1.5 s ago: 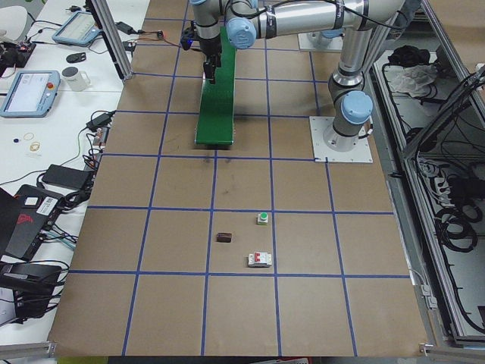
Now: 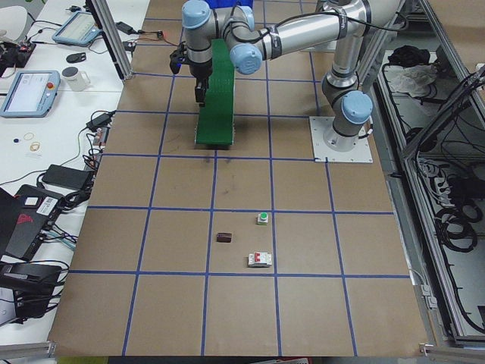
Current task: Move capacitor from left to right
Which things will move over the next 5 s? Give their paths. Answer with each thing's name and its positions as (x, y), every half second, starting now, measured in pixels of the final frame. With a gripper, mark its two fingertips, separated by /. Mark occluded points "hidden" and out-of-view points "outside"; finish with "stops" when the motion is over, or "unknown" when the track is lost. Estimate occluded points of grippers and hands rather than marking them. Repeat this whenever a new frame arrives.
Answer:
robot's left gripper: (203, 105)/(206, 88) (204, 161)/(205, 141) (211, 199)/(210, 180) (211, 221)/(214, 201) (214, 233)/(217, 212) (218, 242)/(220, 221) (222, 245)/(223, 225) (223, 245)/(225, 226) (225, 244)/(226, 227) (229, 244)/(229, 234) (230, 244)/(231, 237)

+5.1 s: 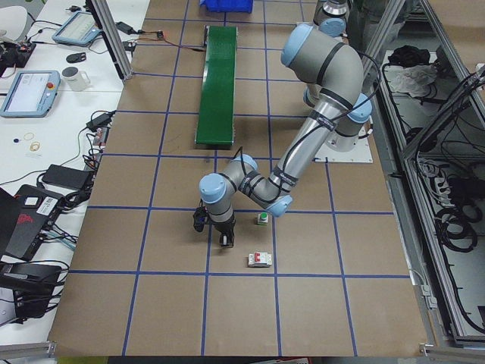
dark brown cylindrical capacitor: (227, 239) (209, 209) (191, 179) (183, 150) (200, 122) (208, 105) (209, 108) (207, 112) (208, 114) (209, 116) (211, 117)
robot's left gripper: (231, 245)/(232, 237) (216, 230)/(216, 223) (194, 194)/(194, 188) (184, 158)/(185, 152) (207, 125)/(207, 119) (213, 108)/(213, 102) (214, 111)/(214, 105) (211, 116)/(211, 110) (210, 118)/(210, 112) (211, 120)/(211, 114) (215, 120)/(215, 115)

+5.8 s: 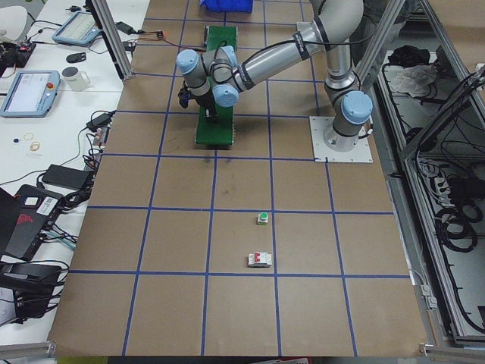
dark brown cylindrical capacitor: (211, 119) (212, 121) (212, 115) (213, 108) (213, 103) (213, 98) (214, 93) (214, 89) (214, 86) (214, 82) (215, 78)
robot's left gripper: (215, 123)/(215, 116) (213, 123)/(213, 110) (205, 115)/(205, 100) (203, 102)/(204, 87) (212, 88)/(213, 73) stops
robot's right gripper: outside outside outside (228, 5)/outside (225, 12)/(226, 5) (218, 21)/(218, 14) (216, 28)/(216, 22) (215, 32)/(215, 25) (214, 34)/(214, 28) (214, 36)/(214, 30) (216, 38)/(216, 33)

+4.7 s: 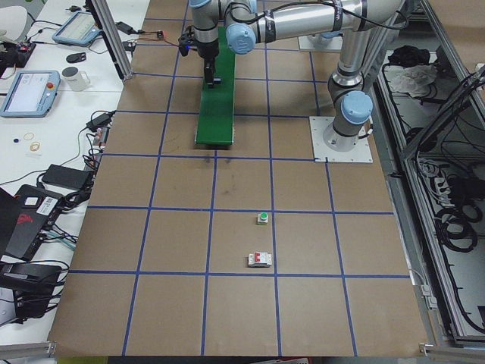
dark brown cylindrical capacitor: (214, 80) (215, 76) (216, 72) (216, 69) (216, 65) (216, 61) (217, 57) (217, 53) (218, 49) (218, 46) (218, 42)

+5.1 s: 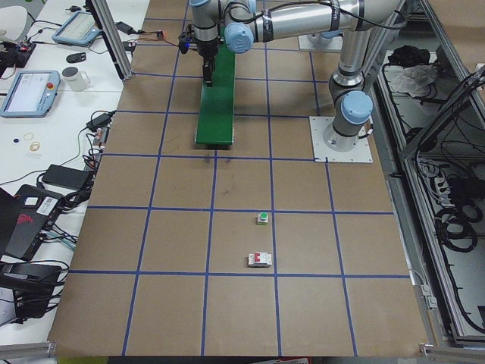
robot's right gripper: (219, 44)/(219, 39) (219, 45)/(219, 42) (217, 39)/(217, 36) (216, 16)/(216, 13) outside outside outside outside outside outside outside

